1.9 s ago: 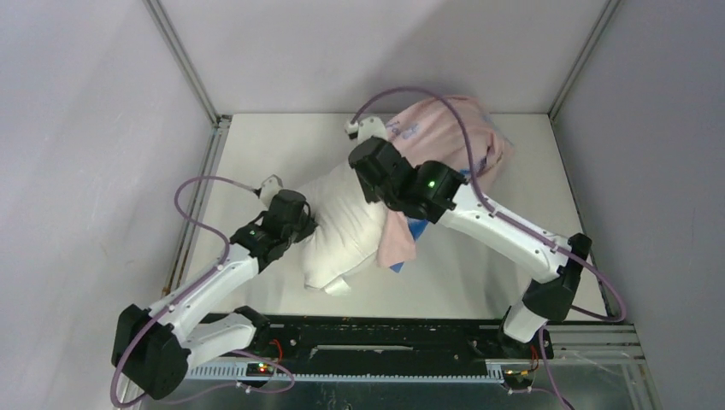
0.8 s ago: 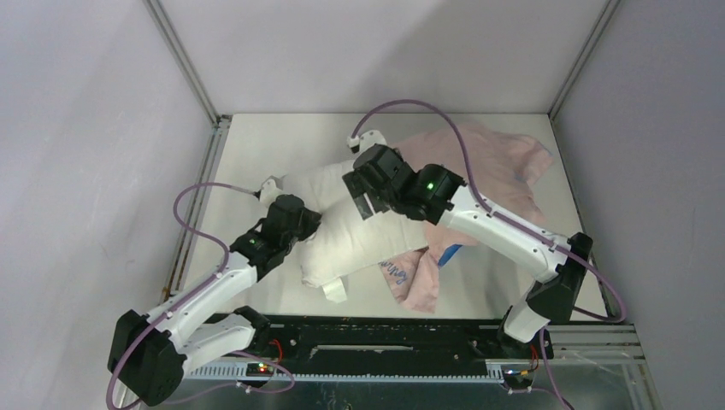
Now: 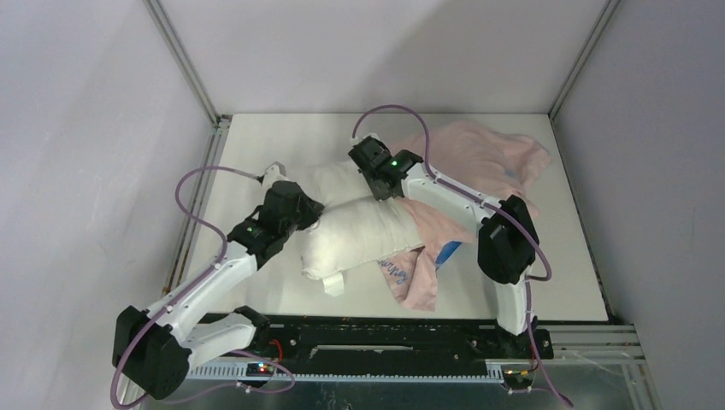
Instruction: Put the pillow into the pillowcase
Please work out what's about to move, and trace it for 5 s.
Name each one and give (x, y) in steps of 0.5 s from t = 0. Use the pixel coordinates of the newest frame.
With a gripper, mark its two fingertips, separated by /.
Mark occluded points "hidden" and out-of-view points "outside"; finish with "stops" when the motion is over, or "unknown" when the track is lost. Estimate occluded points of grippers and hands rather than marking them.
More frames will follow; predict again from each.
white pillow: (353, 219) (360, 195) (363, 169) (358, 157) (357, 156) (359, 151) (361, 152) (364, 164) (361, 179) (351, 183) (351, 183)
pink printed pillowcase: (463, 202) (463, 197) (469, 188) (470, 185) (471, 185) (477, 183) (479, 183) (475, 195) (463, 214) stops
robot's left gripper: (320, 206)/(320, 206) (297, 190)/(310, 180) (274, 209)/(287, 188) (335, 226)/(346, 206) (374, 217)/(381, 198) (387, 212)/(389, 202) (392, 222)/(397, 203) (395, 188)/(395, 188) (346, 190)/(346, 190) (339, 202)/(339, 202) (338, 204)/(338, 204)
robot's right gripper: (388, 191)/(388, 191) (404, 149)/(404, 149) (427, 129)/(427, 129) (426, 111)/(426, 111) (425, 111)/(425, 111) (432, 107)/(432, 107) (433, 102)/(433, 102) (436, 120)/(436, 120) (423, 170)/(426, 170) (420, 169)/(444, 166) (418, 168)/(439, 164)

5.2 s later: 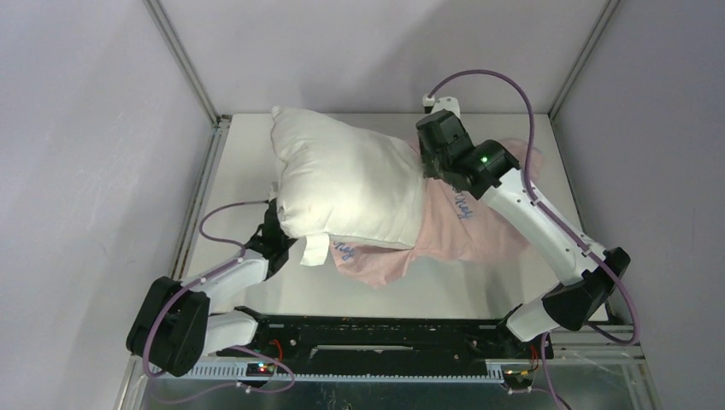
white pillow: (351, 183) (351, 183) (360, 147) (387, 91) (409, 76) (419, 82) (433, 86) (454, 89) (455, 89) (415, 102) (411, 92)
pink printed pillowcase: (459, 214) (459, 214) (447, 202) (406, 175) (392, 163) (422, 167) (406, 163) (423, 179) (397, 181) (402, 172) (411, 146)
robot's left gripper: (336, 205)/(336, 205) (335, 206)/(335, 206) (335, 192)/(335, 192) (315, 63)/(315, 63) (352, 39)/(352, 39) outside outside outside (422, 43)/(422, 43) (423, 36)/(423, 36) outside
robot's right gripper: (432, 163)/(447, 160) (421, 166)/(432, 163) (431, 150)/(431, 150) (463, 91)/(463, 91) (456, 82)/(456, 82) (476, 81)/(476, 81) (468, 87)/(468, 87) (453, 93)/(453, 93) (506, 54)/(506, 54) (527, 47)/(527, 47) (532, 46)/(532, 46)

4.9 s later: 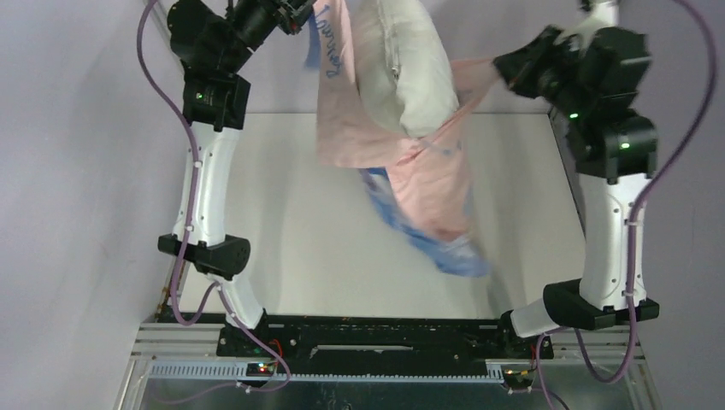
white pillow: (408, 91) (427, 100) (445, 109) (417, 172) (407, 213) (415, 223) (431, 232) (441, 239) (441, 239) (438, 228) (436, 219)
pink printed pillowcase: (406, 145) (436, 153) (467, 161) (474, 187) (481, 197) (486, 198) (487, 204) (486, 208) (482, 206) (473, 200) (466, 195)
robot's left gripper: outside outside (452, 38)/(452, 38) (358, 145)/(358, 145) (320, 232)/(330, 221) (324, 203)/(343, 186) (369, 206)/(369, 206) (377, 225)/(377, 225) (378, 226)/(378, 226) (381, 222)/(381, 222) (374, 198)/(374, 198)
robot's right gripper: (499, 59)/(499, 59) (498, 56)/(498, 56) (561, 32)/(561, 32) (421, 129)/(421, 129) (392, 210)/(392, 210) (408, 213)/(408, 213) (413, 226)/(420, 223) (391, 190)/(407, 180) (411, 191)/(424, 182) (383, 166)/(383, 166) (363, 172)/(381, 164)

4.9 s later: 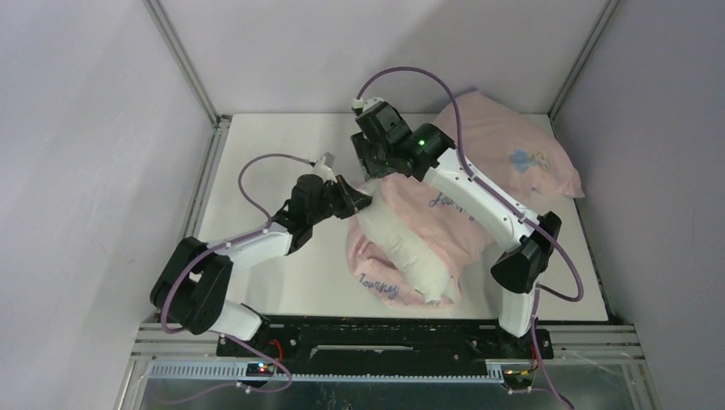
white pillow: (436, 219) (438, 220) (438, 220) (429, 213) (414, 201) (412, 198) (414, 195) (416, 191) (424, 198) (436, 213) (437, 212)
pink printed pillowcase: (466, 195) (466, 195) (466, 195) (460, 192) (450, 187) (450, 187) (450, 185) (450, 183) (457, 194) (468, 213) (470, 215)
robot's left gripper: (373, 200)/(373, 200) (374, 200)/(374, 200) (374, 200)/(374, 200) (370, 191)/(370, 191) (344, 161)/(344, 161) (322, 168)/(336, 154) (337, 217)/(353, 205) (354, 202)/(354, 202) (360, 187)/(360, 187) (361, 216)/(370, 209) (295, 214)/(307, 198)
robot's right gripper: (366, 171)/(381, 165) (369, 173)/(384, 164) (384, 183)/(389, 180) (357, 162)/(357, 162) (345, 200)/(366, 189) (376, 218)/(395, 208) (370, 226)/(388, 215) (388, 218)/(388, 218) (382, 252)/(382, 252) (355, 256)/(372, 243) (344, 204)/(370, 188)

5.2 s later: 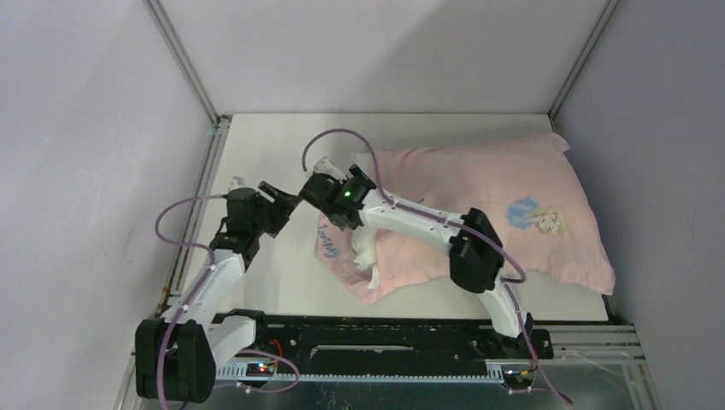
white pillow: (437, 212) (443, 211) (449, 210) (455, 213) (458, 213) (459, 211) (459, 212) (460, 213) (461, 214) (463, 216) (461, 221)
robot's left gripper: (288, 216)/(300, 199) (291, 213)/(303, 195) (343, 226)/(354, 217) (370, 241)/(380, 236) (370, 247)/(384, 241) (372, 230)/(372, 230) (368, 217)/(371, 216) (373, 249)/(388, 246) (379, 245)/(379, 245) (353, 248)/(353, 248) (347, 260)/(347, 260)
robot's right gripper: (353, 212)/(376, 191) (377, 203)/(377, 203) (384, 198)/(384, 197) (390, 220)/(390, 219) (396, 212)/(396, 212) (400, 206)/(401, 206) (403, 209)/(404, 209) (404, 209)/(404, 209) (405, 210)/(406, 210) (412, 217)/(413, 217) (398, 231)/(399, 231)

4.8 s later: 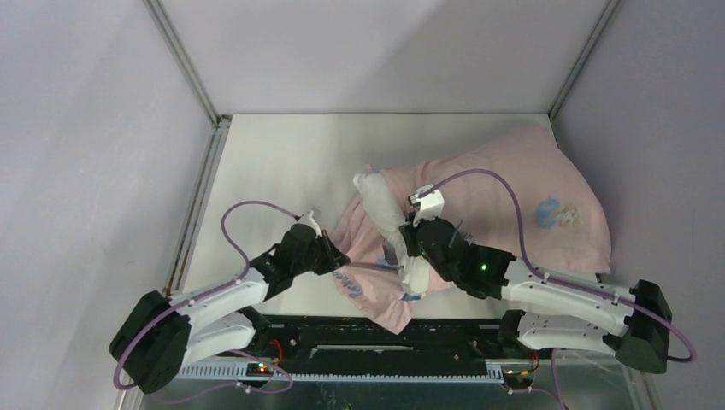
white pillow: (461, 220) (460, 224) (460, 224) (460, 224) (461, 224) (456, 221) (446, 220) (428, 224) (428, 224) (429, 224) (436, 233)
pink printed pillowcase: (483, 223) (483, 225) (483, 225) (483, 225) (484, 225) (476, 223) (466, 222) (456, 222) (457, 222) (458, 222) (457, 228)
robot's left gripper: (348, 258)/(348, 258) (344, 255)/(349, 254) (367, 250)/(376, 250) (371, 252)/(386, 252) (381, 251)/(386, 251) (346, 235)/(346, 235) (338, 218)/(338, 218) (332, 224)/(332, 224) (329, 226)/(329, 226) (324, 231)/(324, 231) (332, 239)/(335, 237)
robot's right gripper: (403, 226)/(403, 226) (393, 235)/(394, 235) (392, 233)/(393, 233) (393, 232)/(393, 232) (395, 231)/(395, 231) (400, 230)/(401, 230) (387, 233)/(388, 233) (341, 214)/(361, 198) (327, 209)/(346, 191) (356, 198)/(356, 198) (357, 206)/(357, 206)

